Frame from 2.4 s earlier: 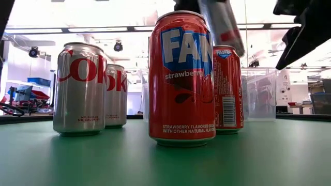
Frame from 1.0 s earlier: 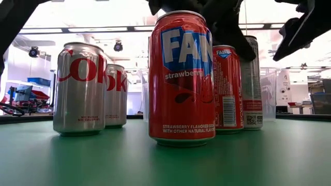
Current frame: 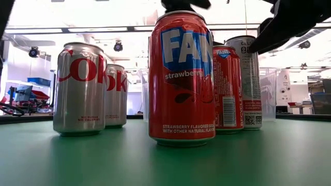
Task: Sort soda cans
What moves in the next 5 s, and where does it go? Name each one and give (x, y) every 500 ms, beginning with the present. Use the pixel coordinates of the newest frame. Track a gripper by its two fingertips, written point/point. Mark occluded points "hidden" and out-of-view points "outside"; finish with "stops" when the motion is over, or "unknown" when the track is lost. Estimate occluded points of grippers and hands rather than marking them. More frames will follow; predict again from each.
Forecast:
slim silver Celsius can: (244, 83) (237, 61) (228, 34) (248, 29) (249, 63) (250, 91) (250, 93) stops
left gripper: (210, 6)/(199, 25) (182, 4)/(175, 19) (158, 7)/(155, 25) (158, 7)/(155, 25) (149, 3)/(147, 11) (140, 0)/(139, 0) (129, 0)/(132, 1) (119, 0)/(125, 2) (121, 0)/(130, 13) (127, 2)/(131, 20) (134, 1)/(132, 20)
right gripper: (248, 51)/(258, 54) (235, 30)/(249, 34) (221, 5)/(238, 11) (239, 12)/(255, 12) (241, 48)/(253, 48) (240, 73)/(248, 73) (231, 58)/(235, 53) (223, 42)/(222, 33) (227, 42)/(231, 50) (227, 47)/(227, 51) (218, 54)/(220, 50)

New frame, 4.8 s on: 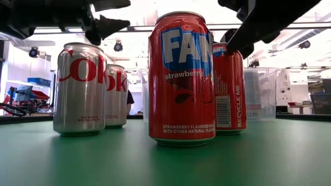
red strawberry Fanta can: (223, 89) (217, 66) (198, 9) hidden hidden hidden hidden hidden hidden hidden hidden
left gripper: (131, 3)/(130, 23) (132, 0)/(131, 16) (122, 0)/(126, 9) (118, 0)/(122, 2) (116, 0)/(120, 4) (116, 0)/(120, 5) (116, 0)/(120, 7) stops
right gripper: (227, 49)/(221, 48) (214, 56)/(219, 52) outside (171, 23)/(186, 23) (168, 57)/(184, 57) (163, 81)/(179, 81) (162, 82)/(181, 82) (163, 69)/(185, 69) (167, 59)/(188, 60) (171, 50)/(192, 51) (177, 51)/(198, 52)

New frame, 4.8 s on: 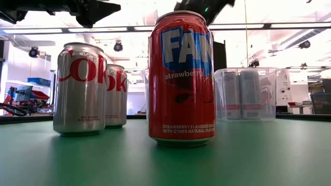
red strawberry Fanta can: hidden hidden hidden hidden (205, 96) (206, 60) hidden hidden hidden hidden hidden
left gripper: (116, 0)/(121, 7) (117, 0)/(121, 8) (117, 0)/(121, 9) (117, 0)/(121, 9) (117, 0)/(121, 9) (113, 0)/(116, 0) (113, 0)/(116, 0) (120, 0)/(124, 0) (117, 0)/(121, 0) (114, 0)/(117, 0) outside
right gripper: (173, 44)/(194, 45) (183, 61)/(203, 63) (191, 75)/(211, 76) (194, 77)/(212, 76) (197, 79)/(213, 76) (199, 39)/(217, 38) (173, 32)/(189, 32) (165, 65)/(181, 65) (161, 88)/(178, 88) (164, 52)/(186, 52) (177, 39)/(204, 45)

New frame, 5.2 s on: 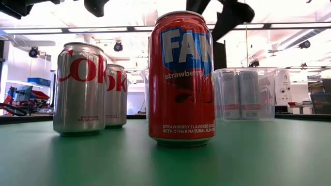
right gripper: (182, 34)/(211, 42) (171, 54)/(202, 58) (164, 72)/(195, 75) (156, 78)/(186, 79) (148, 83)/(177, 83) (146, 83)/(175, 83) (144, 51)/(171, 52) (157, 44)/(179, 45) (170, 50)/(187, 50) (169, 67)/(187, 67) (168, 83)/(187, 83)

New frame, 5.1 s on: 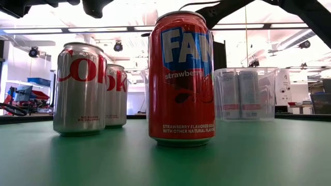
red strawberry Fanta can: (182, 80) (182, 80) (182, 80) (182, 80) (182, 80) (179, 79) (167, 51) (158, 16) (172, 31) hidden hidden
right gripper: (168, 87)/(187, 87) (172, 53)/(188, 59) (176, 20)/(188, 31) (176, 0)/(185, 18) (172, 7)/(186, 31) (167, 27)/(189, 45) (157, 15)/(179, 26) outside (173, 41)/(192, 37) (172, 56)/(191, 53) (171, 82)/(189, 81)

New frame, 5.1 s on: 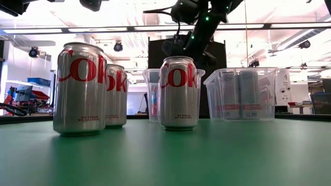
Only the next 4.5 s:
left gripper: outside outside outside outside outside outside (111, 2)/(117, 5) (111, 12)/(121, 27) (105, 37)/(119, 49) (99, 67)/(116, 70)
right gripper: (171, 87)/(188, 87) (174, 75)/(188, 76) (178, 62)/(187, 65) (181, 52)/(186, 56) (181, 50)/(186, 55) (181, 47)/(186, 54) (184, 39)/(187, 47) (198, 6)/(196, 15) (214, 0)/(210, 13) (231, 0)/(225, 18)

